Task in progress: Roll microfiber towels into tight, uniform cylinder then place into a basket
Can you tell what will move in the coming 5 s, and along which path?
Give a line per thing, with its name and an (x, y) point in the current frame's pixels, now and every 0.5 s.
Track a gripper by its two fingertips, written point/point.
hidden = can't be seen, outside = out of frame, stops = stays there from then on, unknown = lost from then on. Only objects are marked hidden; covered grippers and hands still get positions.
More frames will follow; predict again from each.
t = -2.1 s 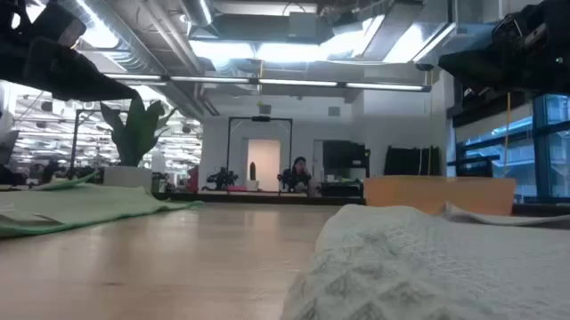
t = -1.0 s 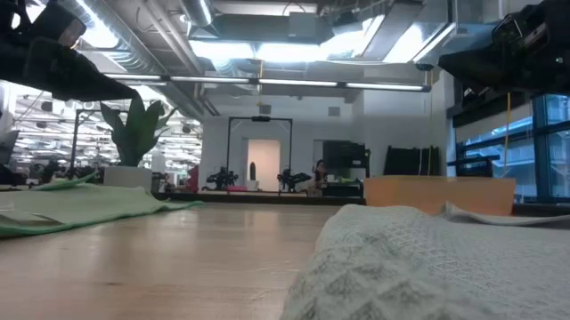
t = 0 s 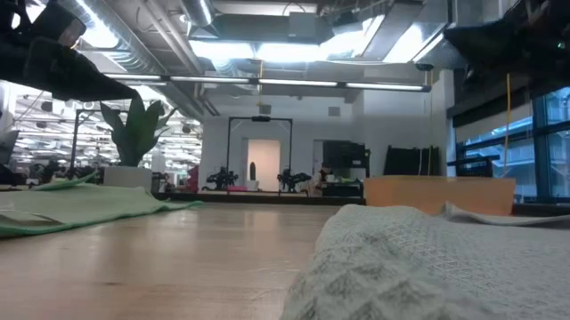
white waffle towel: (436, 260) (436, 260) (436, 260) (436, 260) (436, 260) (436, 260) (436, 260) (436, 260) (436, 260) (435, 258) (426, 252)
robot's left gripper: (137, 95)/(137, 95) (137, 95)/(137, 95) (142, 46)/(142, 46) outside (196, 10)/(196, 10) (205, 25)/(205, 25) (207, 21)/(207, 21) stops
robot's right gripper: (446, 26)/(445, 27) (451, 0)/(451, 0) (435, 11)/(435, 11) outside (426, 23)/(426, 23) (428, 69)/(427, 72) (454, 112)/(448, 123) (459, 185)/(453, 186) (470, 217)/(462, 215) (462, 222)/(460, 221) (399, 182)/(399, 182)

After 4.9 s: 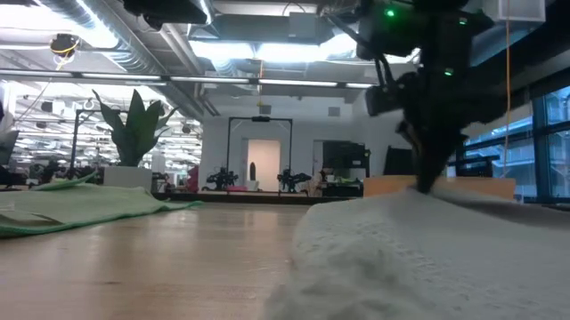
white waffle towel: (427, 254) (421, 244) (421, 246) stops
robot's right gripper: (419, 189)/(419, 189) (342, 167)/(342, 167) (334, 164)/(334, 165) (313, 180)/(313, 180) (312, 184)/(311, 182) (320, 204)/(317, 199) (321, 206)/(320, 202) (316, 203)/(316, 202) (320, 207)/(319, 203) (323, 211)/(323, 206) (322, 202)/(322, 202)

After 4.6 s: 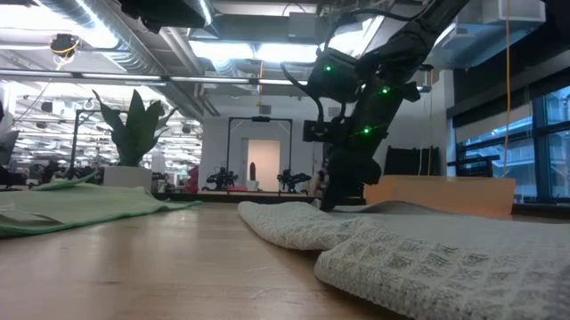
robot's left gripper: (204, 25)/(204, 25) (204, 25)/(204, 25) (203, 27)/(203, 27) (202, 30)/(202, 30) (202, 30)/(202, 30) (203, 27)/(203, 27) (230, 36)/(230, 36) (282, 73)/(282, 73) (300, 104)/(300, 104) stops
robot's right gripper: (323, 212)/(323, 208) (318, 194)/(318, 194) (315, 173)/(315, 173) (326, 184)/(327, 182) (321, 176)/(327, 176) (343, 127)/(348, 131) (406, 96)/(411, 102) (441, 91)/(445, 101) (481, 106)/(489, 114) (503, 145)/(518, 149) (548, 212)/(568, 215)

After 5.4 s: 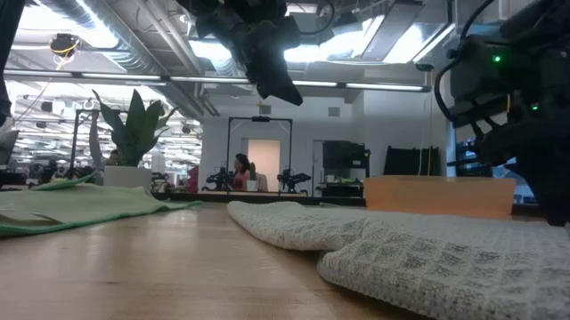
white waffle towel: (423, 250) (425, 250) (426, 249) (428, 247) (432, 241) (433, 230) (431, 219) (428, 214) stops
robot's left gripper: (300, 101)/(300, 101) (300, 102)/(300, 102) (299, 106)/(299, 105) (293, 112)/(295, 109) (292, 124)/(293, 121) (305, 160)/(307, 158) (309, 169)/(310, 168) (306, 176)/(308, 175) (310, 139)/(312, 137) (313, 179)/(314, 178) (308, 191)/(310, 191)
robot's right gripper: (564, 232)/outside (565, 233)/outside (562, 233)/(563, 233) (526, 218)/(527, 218) (464, 172)/(464, 172) (434, 139)/(434, 139) (402, 101)/(402, 101) (394, 93)/(394, 93) stops

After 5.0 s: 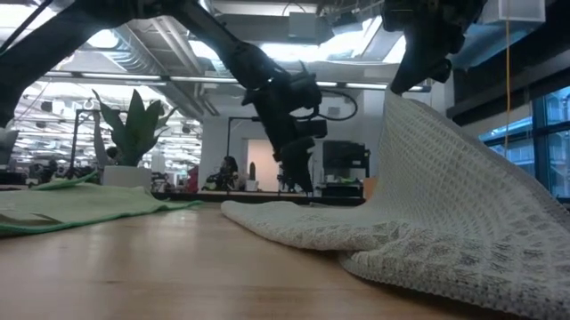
white waffle towel: (428, 214) (428, 214) (428, 214) (428, 214) (428, 214) (419, 208) (374, 183) (325, 160) (314, 152) (305, 140) (297, 140)
robot's left gripper: (308, 191)/(310, 191) (301, 192)/(302, 191) (280, 200)/(279, 199) (282, 203)/(282, 203) (287, 210)/(287, 210) (282, 207)/(282, 207) (278, 137)/(278, 137) (253, 83)/(253, 83) (247, 81)/(247, 81) (251, 66)/(251, 66) (240, 69)/(240, 69)
robot's right gripper: (394, 93)/(394, 94) (392, 93)/(393, 94) (392, 94)/(393, 94) (392, 94)/(392, 94) (393, 94)/(393, 95) (393, 94)/(393, 95) (383, 58)/(384, 58) (365, 57)/(365, 57) (353, 54)/(353, 54) (355, 41)/(355, 41) (354, 41)/(354, 41)

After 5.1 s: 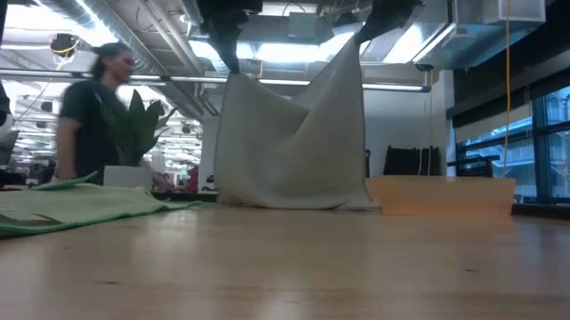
white waffle towel: (296, 140) (295, 145) (297, 150) (289, 129) (285, 128) (287, 147) (296, 173) (295, 184) (288, 186) stops
robot's left gripper: (235, 71)/(235, 71) (222, 85)/(222, 85) (217, 91)/(217, 91) (241, 36)/(241, 36) (237, 35)/(237, 35) (238, 72)/(238, 72) (206, 112)/(206, 112) (191, 140)/(191, 140) (201, 146)/(201, 146) (199, 145)/(199, 145) (184, 155)/(184, 155)
robot's right gripper: (356, 43)/(357, 43) (382, 51)/(382, 51) (367, 66)/(367, 66) (359, 33)/(359, 33) (358, 34)/(359, 34) (368, 69)/(368, 69) (406, 117)/(406, 117) (399, 129)/(399, 129) (365, 138)/(366, 138) (364, 148)/(364, 148) (363, 145)/(363, 145)

